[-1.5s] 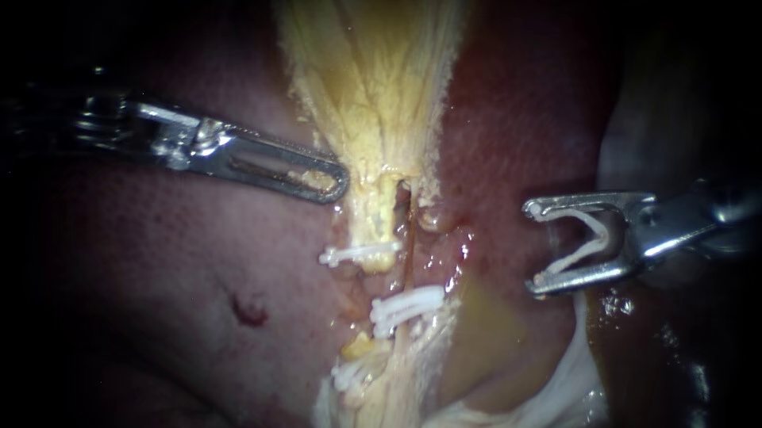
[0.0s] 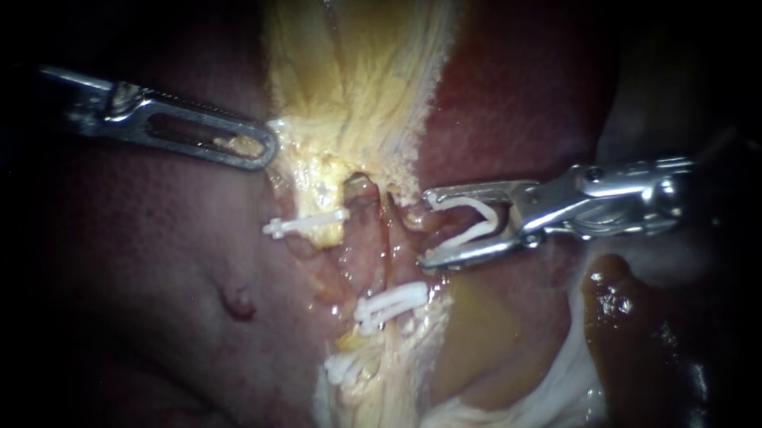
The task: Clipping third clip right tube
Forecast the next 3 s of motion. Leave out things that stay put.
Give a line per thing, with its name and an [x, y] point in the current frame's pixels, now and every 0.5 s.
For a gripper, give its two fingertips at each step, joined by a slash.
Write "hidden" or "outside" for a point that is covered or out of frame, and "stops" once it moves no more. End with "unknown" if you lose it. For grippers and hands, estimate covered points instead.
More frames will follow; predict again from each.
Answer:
white surgical clip: [462, 227] [412, 222] [401, 230] [395, 239] [396, 239] [397, 233] [399, 231]
right gripper: [424, 197]/[420, 262] [385, 188]/[372, 254] [365, 201]/[362, 265] [349, 212]/[355, 277] [345, 212]/[353, 279] [346, 215]/[355, 266] [350, 225]/[355, 257]

